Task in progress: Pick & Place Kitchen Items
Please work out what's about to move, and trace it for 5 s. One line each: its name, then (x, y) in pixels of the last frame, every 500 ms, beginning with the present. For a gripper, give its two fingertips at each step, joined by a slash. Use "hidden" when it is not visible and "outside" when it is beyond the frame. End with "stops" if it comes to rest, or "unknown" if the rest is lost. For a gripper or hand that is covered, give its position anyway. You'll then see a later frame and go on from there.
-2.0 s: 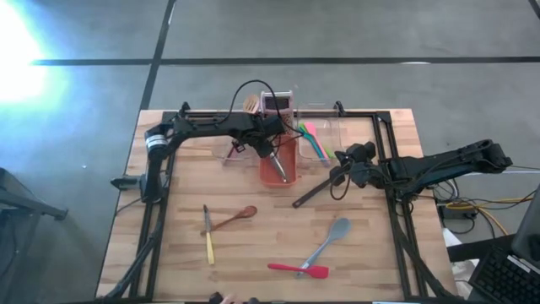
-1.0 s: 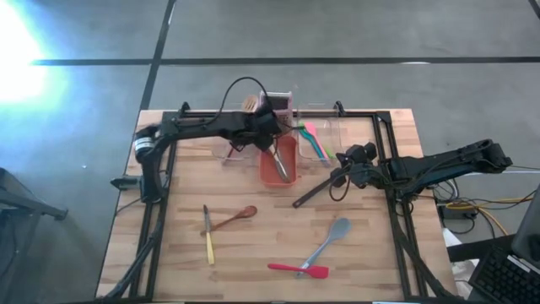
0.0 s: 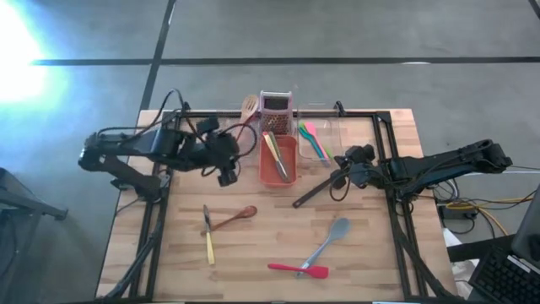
black serving spoon: (334, 177) (334, 177) (334, 177) (334, 177) (334, 177) (334, 177) (334, 177) (332, 175) (330, 169) (336, 160) (336, 140)
robot's left gripper: (234, 141)/(239, 154) (227, 178)/(232, 189) (231, 187)/(236, 197) (235, 184)/(239, 194) (234, 173)/(239, 182) (235, 173)/(239, 182) (235, 173)/(240, 183) (235, 173)/(239, 183) (235, 173)/(240, 183) (235, 175)/(240, 185) (239, 176)/(244, 186)
robot's right gripper: (334, 158)/(334, 158) (328, 171)/(328, 171) (331, 181)/(331, 181) (325, 191)/(325, 191) (325, 192)/(327, 193) (320, 190)/(326, 192) (313, 186)/(320, 190) (315, 183)/(321, 186) (319, 182)/(320, 183) (331, 176)/(331, 176) (332, 159)/(332, 159)

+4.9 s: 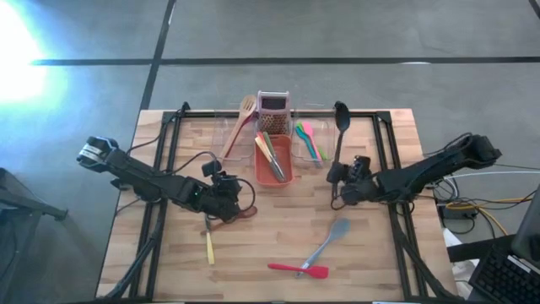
black serving spoon: (339, 144) (321, 127) (303, 164) (291, 188) (287, 191) (287, 194) (287, 195) (276, 173) (257, 136) (238, 98) (241, 97)
robot's left gripper: (237, 176)/(242, 186) (244, 175)/(249, 185) (262, 169)/(268, 179) (275, 179)/(272, 190) (277, 183)/(272, 195) (298, 194)/(293, 206) (296, 199)/(295, 201) (294, 203)/(294, 204) (269, 166)/(269, 167) (245, 106)/(246, 107) (246, 101)/(247, 101)
robot's right gripper: (333, 163)/(334, 163) (325, 158)/(326, 158) (314, 183)/(314, 182) (298, 203)/(298, 202) (293, 201)/(294, 201) (293, 202)/(293, 202) (293, 203)/(293, 203) (303, 211)/(303, 206) (321, 197)/(324, 192) stops

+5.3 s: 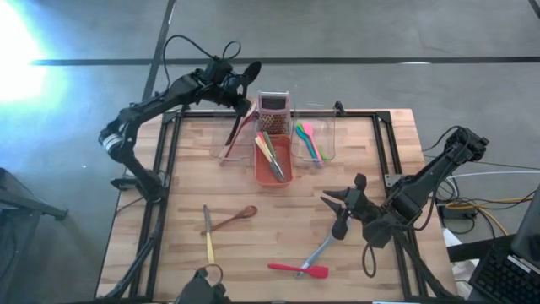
black serving spoon: (243, 97) (241, 109) (240, 112) (239, 115) stops
robot's left gripper: (246, 103)/(247, 103) (244, 113)/(245, 113) (243, 121)/(244, 121) (240, 119)/(244, 120) (236, 111)/(240, 113) (222, 110)/(225, 114) (228, 142)/(227, 148) (220, 174)/(215, 181) (224, 191)/(222, 196) (227, 199)/(226, 203) (226, 208)/(226, 212)
robot's right gripper: (322, 197)/(324, 193) (322, 197)/(324, 193) (322, 197)/(324, 193) (322, 197)/(324, 193) (322, 197)/(324, 193) (322, 197)/(324, 193) (322, 197)/(324, 193) (322, 195)/(324, 191) (322, 196)/(324, 192) (322, 195)/(324, 192) (320, 209)/(321, 205)

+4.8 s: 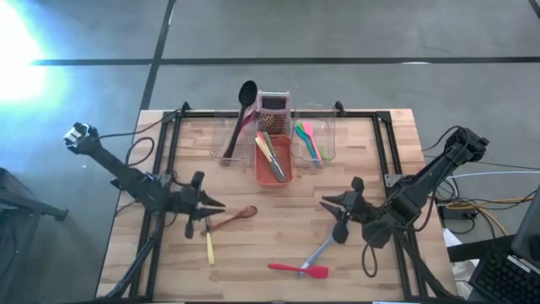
robot's left gripper: (225, 205)/(224, 209) (232, 214)/(232, 218) (219, 213)/(220, 216) (209, 230)/(211, 232) (213, 246)/(215, 248) (220, 243)/(222, 245) (228, 208)/(230, 211) (221, 212)/(222, 212) stops
robot's right gripper: (321, 202)/(322, 199) (320, 212)/(321, 209) (321, 211)/(322, 209) (321, 206)/(322, 203) (328, 185)/(329, 182) (315, 210)/(316, 207) (297, 233)/(297, 231) (295, 250)/(295, 248) (296, 273)/(297, 267) (315, 282)/(318, 269) (317, 284)/(322, 266)

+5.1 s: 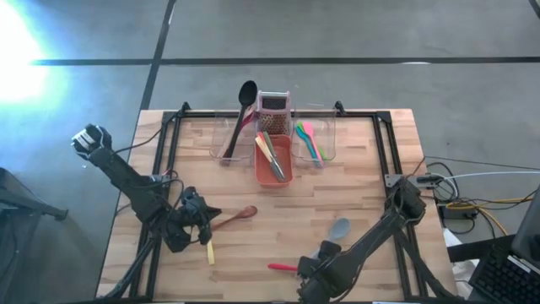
red spatula: (301, 270) (301, 270) (301, 270) (304, 259) (304, 261) (301, 262) (297, 255) (292, 247) (293, 245) (294, 242) (297, 238)
robot's left gripper: (221, 211)/(221, 212) (221, 211)/(222, 212) (221, 211)/(222, 212) (221, 211)/(222, 212) (221, 213)/(221, 214) (223, 228)/(223, 230) (238, 230)/(236, 239) (263, 239)/(259, 249) (268, 236)/(265, 245) (270, 237)/(269, 238) (269, 236)/(269, 237)
robot's right gripper: (318, 283)/(323, 264) (319, 280)/(324, 260) (320, 276)/(325, 259) (325, 270)/(325, 268) (326, 271)/(326, 271) (324, 273)/(324, 273) (323, 261)/(323, 261) (318, 253)/(318, 253) (314, 249)/(314, 249) (311, 245)/(311, 245) (323, 245)/(323, 243)

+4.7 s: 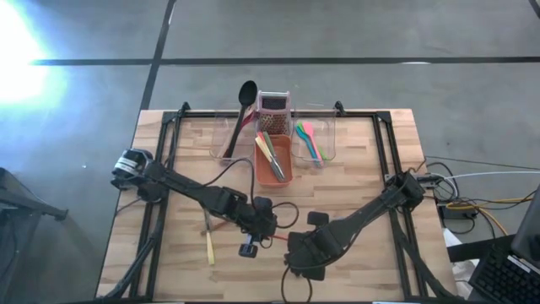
red spatula: (294, 241) (299, 236) (302, 231) (291, 209) (289, 204) (296, 201) (305, 197) (309, 201) (313, 197) (322, 155) (329, 121)
robot's left gripper: (269, 237)/(269, 238) (271, 233)/(270, 235) (293, 233)/(293, 235) (292, 213)/(291, 215) (292, 212)/(292, 213) (294, 208)/(293, 210) (303, 204)/(302, 206) (316, 210)/(315, 211) (314, 212)/(313, 215) (296, 203)/(293, 214) (265, 199)/(263, 210)
robot's right gripper: (311, 246)/(311, 245) (331, 239)/(332, 237) (345, 229)/(346, 227) (331, 213)/(333, 211) (323, 205)/(326, 202) (310, 206)/(318, 196) (306, 208)/(316, 197) (305, 203)/(312, 195) (307, 202)/(307, 202) (320, 164)/(321, 163) (320, 120)/(321, 119)

